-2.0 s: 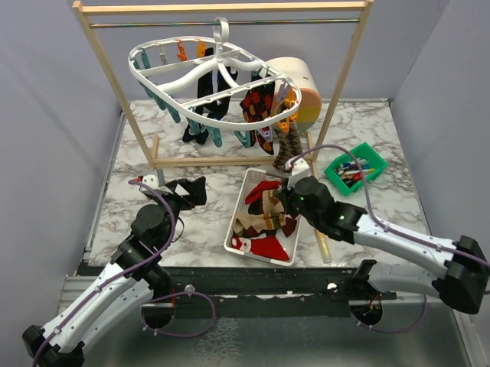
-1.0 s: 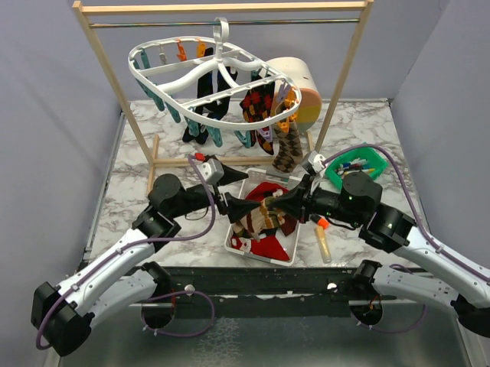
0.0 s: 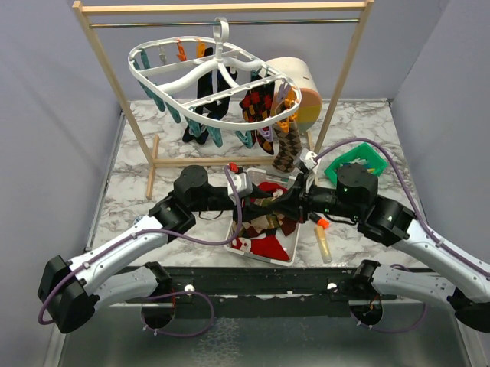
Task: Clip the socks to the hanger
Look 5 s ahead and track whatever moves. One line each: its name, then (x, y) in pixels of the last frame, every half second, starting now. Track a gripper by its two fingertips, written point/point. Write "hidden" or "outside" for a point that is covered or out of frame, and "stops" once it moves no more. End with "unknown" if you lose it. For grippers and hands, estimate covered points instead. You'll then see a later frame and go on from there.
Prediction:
tan and maroon striped sock: (264, 213) (260, 213) (256, 209) (251, 198) (249, 195) (248, 194) (255, 198) (280, 212) (292, 223) (290, 226) (290, 228)
robot's left gripper: (271, 197)/(273, 210) (268, 202)/(268, 202) (256, 193)/(256, 193) (248, 179)/(248, 179) (244, 178)/(244, 178) (243, 178)/(243, 178) (241, 176)/(249, 186) (244, 178)/(254, 198) (270, 189)/(272, 212) (273, 195)/(272, 216) (276, 201)/(275, 220)
robot's right gripper: (269, 205)/(269, 205) (265, 207)/(272, 194) (272, 197)/(279, 184) (272, 209)/(275, 193) (262, 204)/(264, 195) (262, 198)/(262, 197) (272, 197)/(272, 197) (282, 193)/(282, 193) (286, 208)/(286, 208) (284, 214)/(284, 214) (281, 214)/(281, 214)

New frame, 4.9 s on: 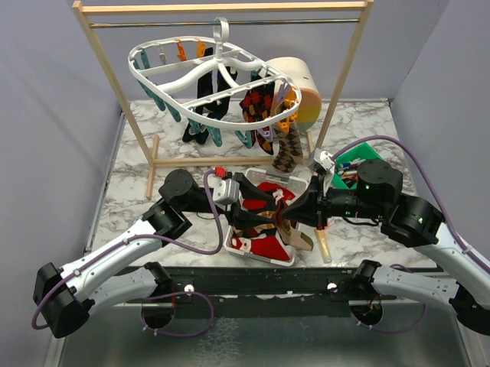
tan and maroon striped sock: (290, 228) (290, 228) (290, 228) (288, 226) (286, 225) (285, 223) (281, 222) (259, 196) (262, 204) (261, 199) (255, 189)
robot's left gripper: (276, 200)/(275, 219) (276, 201)/(274, 220) (275, 205)/(274, 220) (275, 210)/(275, 214) (271, 206)/(271, 206) (268, 202)/(268, 202) (265, 193)/(265, 193) (257, 165)/(257, 165) (260, 189)/(260, 189) (260, 183)/(260, 183) (252, 180)/(252, 180)
robot's right gripper: (282, 214)/(282, 214) (281, 214)/(281, 214) (280, 213)/(280, 213) (279, 214)/(279, 214) (283, 211)/(283, 211) (283, 212)/(287, 204) (283, 192)/(293, 181) (278, 165)/(295, 154) (282, 177)/(300, 170) (301, 167)/(321, 160) (279, 177)/(296, 167)

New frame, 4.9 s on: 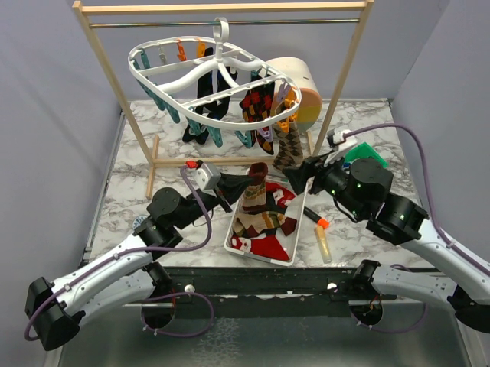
tan and maroon striped sock: (255, 189) (255, 190) (252, 186) (250, 181) (255, 176) (255, 176) (254, 178) stops
robot's left gripper: (254, 177)/(254, 177) (253, 179)/(253, 179) (248, 172)/(248, 172) (247, 168)/(247, 168) (254, 163)/(254, 163) (253, 162)/(253, 162) (252, 163)/(252, 163) stops
robot's right gripper: (284, 168)/(304, 159) (287, 170)/(305, 161) (294, 180)/(316, 174) (304, 158)/(322, 162) (308, 127)/(327, 124) (283, 141)/(304, 131) (277, 133)/(299, 125) (274, 132)/(297, 124) (268, 131)/(291, 122) (269, 125)/(291, 118) (268, 122)/(288, 116)

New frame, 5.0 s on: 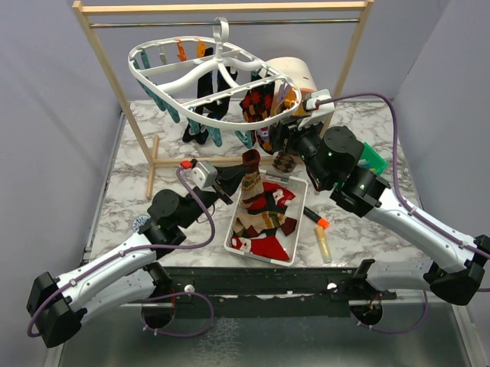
tan and maroon striped sock: (252, 179) (251, 179) (251, 179) (251, 179) (252, 177) (256, 172) (261, 167) (265, 167) stops
robot's left gripper: (248, 165)/(248, 165) (248, 165)/(248, 165) (248, 165)/(248, 165) (248, 165)/(248, 165) (249, 165)/(249, 165) (255, 159)/(255, 159) (262, 154)/(262, 154) (266, 150)/(266, 150) stops
robot's right gripper: (268, 122)/(288, 116) (269, 121)/(286, 116) (269, 121)/(285, 116) (270, 121)/(284, 116) (273, 119)/(282, 117) (274, 119)/(281, 117) (274, 119)/(281, 117) (274, 119)/(281, 117) stops

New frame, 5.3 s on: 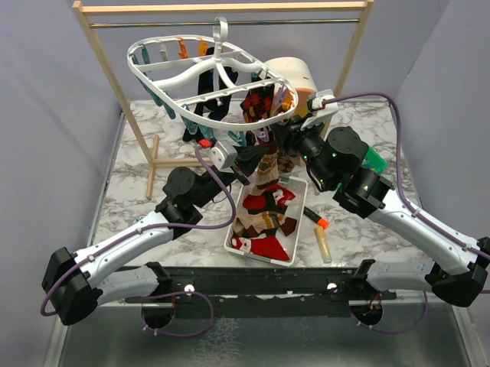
robot's left gripper: (268, 145)/(268, 145) (269, 145)/(269, 145) (269, 144)/(269, 144) (270, 144)/(270, 144) (270, 144)/(270, 144) (270, 142)/(270, 142) (270, 142)/(270, 142) (271, 142)/(271, 142) (271, 142)/(271, 142) (270, 148)/(271, 148) (265, 147)/(274, 157)
robot's right gripper: (271, 122)/(278, 120) (271, 122)/(277, 120) (270, 123)/(276, 121) (271, 123)/(278, 121) (272, 122)/(279, 120) (272, 122)/(279, 120) (269, 124)/(285, 119) (272, 126)/(296, 119) (283, 137)/(312, 127) (289, 172)/(314, 158) (286, 184)/(310, 170)

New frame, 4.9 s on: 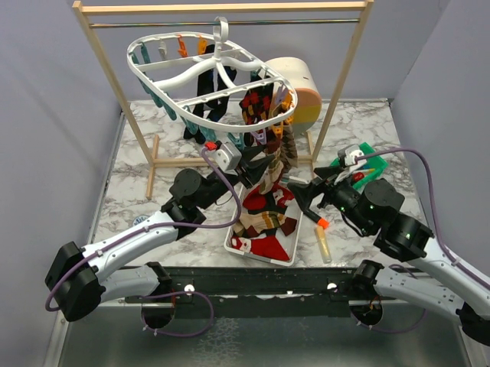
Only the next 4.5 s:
tan and maroon striped sock: (263, 224) (263, 224) (263, 224) (263, 224) (262, 224) (260, 219) (266, 213) (271, 211) (271, 212) (270, 215)
orange hanger clip: (277, 131) (284, 126) (287, 124) (284, 126) stops
robot's left gripper: (266, 146)/(274, 154) (249, 154)/(265, 171) (213, 173)/(235, 187) (194, 174)/(219, 185) (194, 175)/(219, 185) (195, 175)/(220, 186) (199, 176)/(223, 187) (237, 187)/(253, 207) (254, 192)/(265, 215) (261, 195)/(269, 210)
robot's right gripper: (288, 183)/(312, 169) (280, 194)/(302, 180) (269, 225)/(280, 215) (244, 228)/(255, 216) (240, 221)/(251, 210) (245, 212)/(245, 212) (266, 201)/(266, 201) (276, 200)/(276, 200) (275, 200)/(275, 200) (271, 204)/(271, 204)

